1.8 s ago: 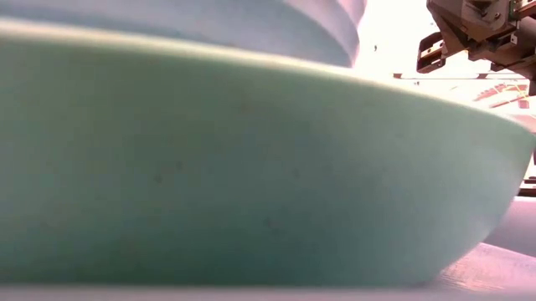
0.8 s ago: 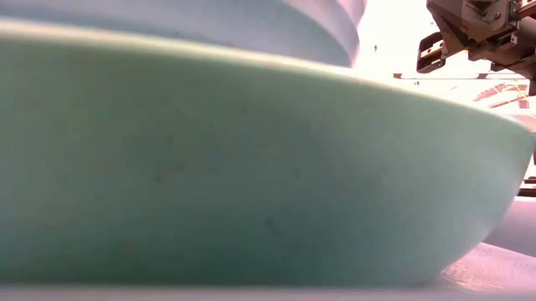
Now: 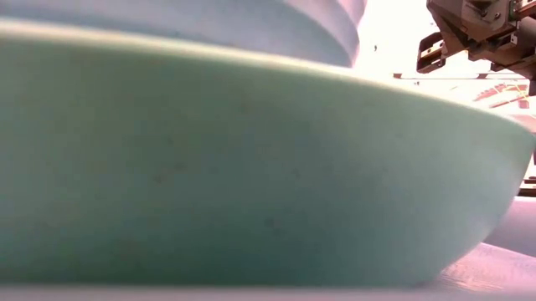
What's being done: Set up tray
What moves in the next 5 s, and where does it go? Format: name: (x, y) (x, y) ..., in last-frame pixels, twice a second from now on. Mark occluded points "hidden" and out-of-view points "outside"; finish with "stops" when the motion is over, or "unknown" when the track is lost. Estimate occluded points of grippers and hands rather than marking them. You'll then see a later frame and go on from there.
green plate: (234, 163) (240, 163) (250, 162) stops
blue ribbed bowl: (142, 33) (148, 33) (157, 31) stops

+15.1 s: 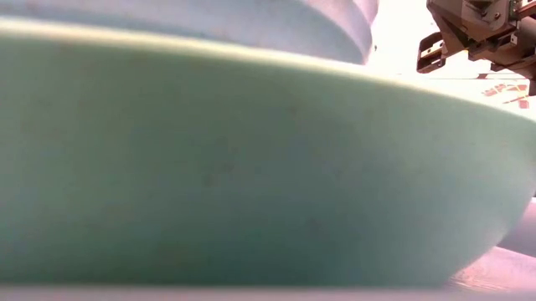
green plate: (250, 162) (250, 162) (250, 162) (250, 162) (250, 162) (246, 163) (232, 165) (208, 169) (183, 173) (177, 174) (176, 174)
blue ribbed bowl: (157, 31) (157, 31) (157, 31) (157, 31) (157, 31) (156, 34) (149, 44) (138, 59) (122, 73) (118, 76) (118, 76)
gray plastic tray: (345, 257) (345, 257) (345, 257) (345, 257) (345, 257) (342, 256) (330, 254) (310, 249) (290, 245) (285, 244) (285, 244)
pink cup: hidden hidden hidden hidden hidden hidden hidden (312, 150) (303, 150) stops

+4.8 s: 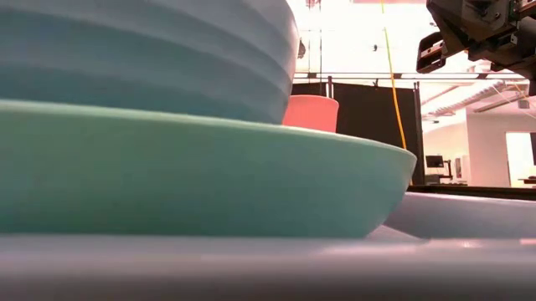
blue ribbed bowl: (118, 76) (118, 76) (118, 76) (118, 76) (118, 76) (118, 76) (118, 76) (118, 76) (114, 78) (102, 83) (95, 86)

